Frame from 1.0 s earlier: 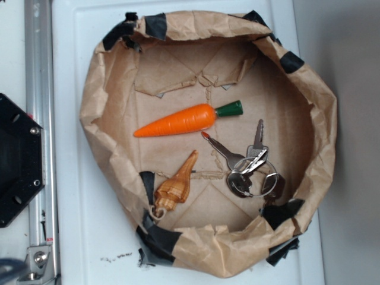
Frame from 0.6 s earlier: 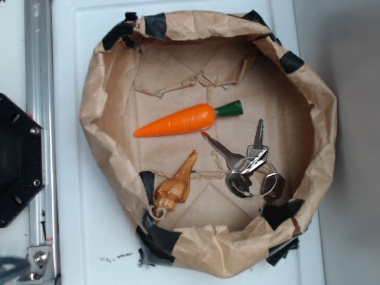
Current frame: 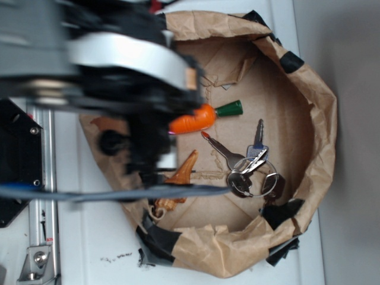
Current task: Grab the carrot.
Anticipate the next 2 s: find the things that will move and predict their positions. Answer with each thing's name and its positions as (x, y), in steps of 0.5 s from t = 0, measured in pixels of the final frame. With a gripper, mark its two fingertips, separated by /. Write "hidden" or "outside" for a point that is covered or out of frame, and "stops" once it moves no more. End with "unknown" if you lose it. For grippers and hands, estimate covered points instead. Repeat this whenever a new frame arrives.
orange toy carrot: (189, 119) (189, 119) (190, 115) (189, 109) (186, 109)
robot's right gripper: (158, 77)/(155, 149) (198, 102)/(197, 154) (204, 82)/(203, 132) (212, 76)/(210, 117) (205, 84)/(204, 120)

